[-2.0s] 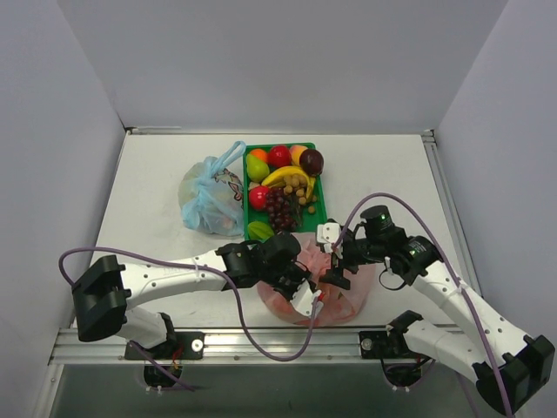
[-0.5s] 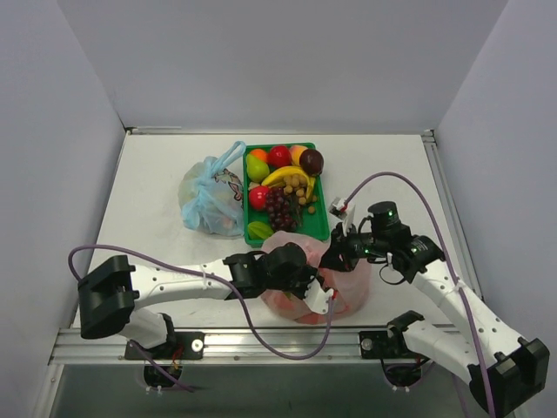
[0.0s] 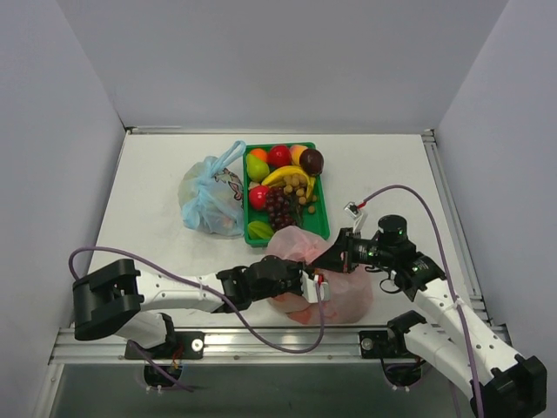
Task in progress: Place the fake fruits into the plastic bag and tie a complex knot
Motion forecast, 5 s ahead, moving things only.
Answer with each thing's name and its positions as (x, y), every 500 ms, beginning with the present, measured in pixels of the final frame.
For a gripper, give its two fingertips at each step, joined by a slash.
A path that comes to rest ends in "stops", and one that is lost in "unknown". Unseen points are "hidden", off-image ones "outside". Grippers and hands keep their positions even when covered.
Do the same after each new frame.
pink plastic bag with fruit: (319, 277) (317, 277) (320, 278) (320, 278) (320, 278) (324, 276) (328, 278) (328, 280) stops
robot's left gripper: (316, 266)/(316, 266) (327, 258)/(327, 258) (325, 262)/(325, 262) (331, 257)/(331, 257) (334, 253)/(334, 253) (335, 247)/(335, 247) (345, 242)/(345, 242) (339, 248)/(339, 248) (341, 250)/(341, 250) stops
robot's right gripper: (312, 264)/(313, 263) (311, 264)/(320, 258) (339, 240)/(346, 233) (331, 245)/(336, 243) (326, 265)/(336, 258) (324, 259)/(332, 259) (323, 253)/(329, 257) (328, 253)/(339, 252) (347, 243)/(356, 241) (351, 241)/(354, 239) (343, 258)/(346, 254)

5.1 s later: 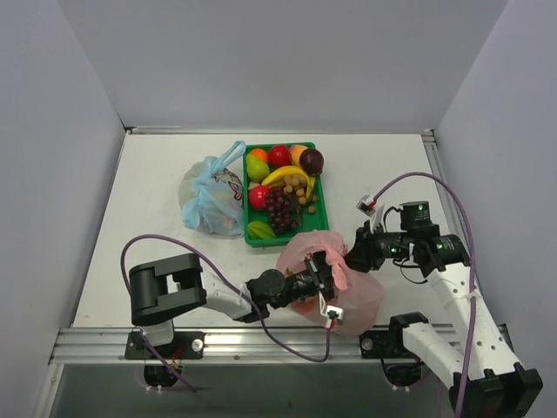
robot's left gripper: (346, 249)/(346, 249) (347, 249)/(347, 249) (348, 255)/(348, 255) (349, 256)/(349, 256) (350, 257)/(350, 257) (323, 272)/(322, 276) (292, 256)/(297, 270) (319, 283)/(314, 297) (341, 282)/(330, 301) (352, 286)/(348, 292) (333, 296)/(333, 296)
robot's right gripper: (340, 263)/(343, 260) (341, 264)/(349, 255) (350, 247)/(355, 241) (343, 251)/(346, 248) (345, 253)/(347, 252) (347, 251)/(348, 250) (349, 250)/(350, 249) (351, 250)/(352, 249) (351, 250)/(352, 249) (350, 252)/(351, 251) (355, 242)/(356, 241)

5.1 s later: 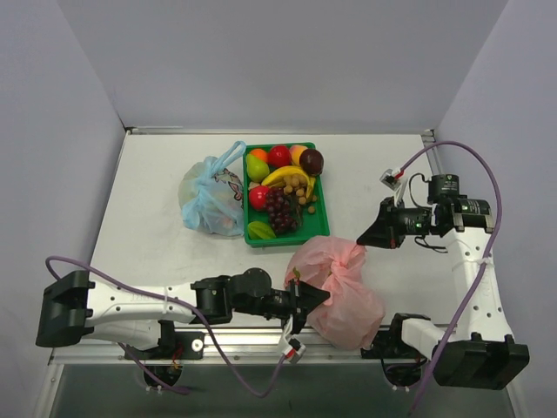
pink plastic bag with fruit: (336, 291) (338, 290) (330, 287) (316, 288) (314, 292) (314, 292) (314, 292) (314, 292) (314, 291) (313, 286) (314, 282)
robot's left gripper: (329, 297)/(329, 297) (314, 296)/(314, 296) (296, 274)/(296, 274) (277, 273)/(277, 273) (275, 264)/(272, 287) (264, 257)/(263, 282) (261, 255)/(266, 274) (279, 271)/(285, 282) (287, 277)/(287, 277) (264, 264)/(264, 264) (253, 264)/(253, 264)
robot's right gripper: (358, 240)/(359, 239) (372, 230)/(373, 229) (379, 230)/(380, 229) (372, 255)/(374, 253) (373, 268)/(381, 251) (372, 281)/(374, 248) (363, 278)/(361, 255) (361, 275)/(360, 272) (362, 274)/(362, 271) (366, 266)/(367, 263) (375, 272)/(375, 269)

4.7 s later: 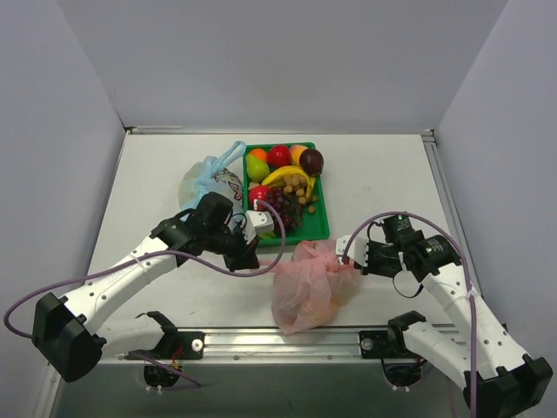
pink plastic bag with fruit: (313, 284) (314, 282) (314, 280) (315, 279) (324, 272) (353, 245) (389, 192) (384, 187) stops
robot's left gripper: (258, 266)/(258, 266) (253, 259)/(253, 259) (249, 256)/(249, 256) (248, 260)/(248, 260) (256, 261)/(256, 261) (315, 219)/(315, 219) (356, 180)/(356, 180) (342, 189)/(354, 206) (302, 157)/(319, 178) (206, 198)/(228, 215) (193, 236)/(216, 252)
robot's right gripper: (369, 267)/(369, 264) (378, 271)/(378, 268) (378, 273)/(378, 270) (378, 272)/(379, 269) (385, 255)/(387, 252) (408, 210)/(411, 207) (427, 160)/(430, 159) (404, 183)/(420, 177) (408, 150)/(444, 139) (354, 234)/(379, 223) (344, 280)/(366, 259)

